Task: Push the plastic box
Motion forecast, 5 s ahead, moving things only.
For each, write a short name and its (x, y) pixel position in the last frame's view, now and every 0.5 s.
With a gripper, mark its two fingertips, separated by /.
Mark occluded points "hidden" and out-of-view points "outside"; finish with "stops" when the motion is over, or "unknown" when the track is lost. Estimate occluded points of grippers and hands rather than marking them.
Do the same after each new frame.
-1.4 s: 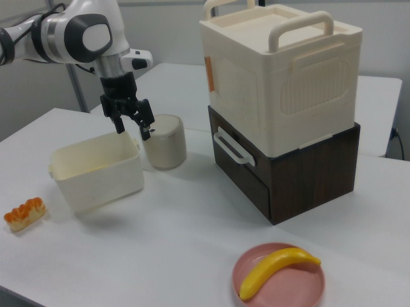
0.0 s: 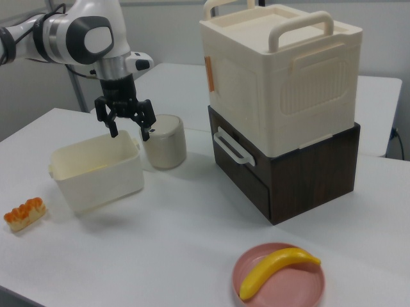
cream plastic box: (97, 171) (97, 171) (97, 171) (97, 170) (97, 170) (95, 165) (94, 161) stops
robot gripper: (115, 136)/(145, 140) (112, 153)/(147, 149) (109, 169)/(145, 160) (102, 184)/(136, 174) (96, 196)/(128, 185) (94, 190)/(126, 178) (92, 183)/(123, 171) (92, 176)/(122, 165) (96, 168)/(127, 161) (102, 159)/(132, 157) (112, 149)/(140, 153)

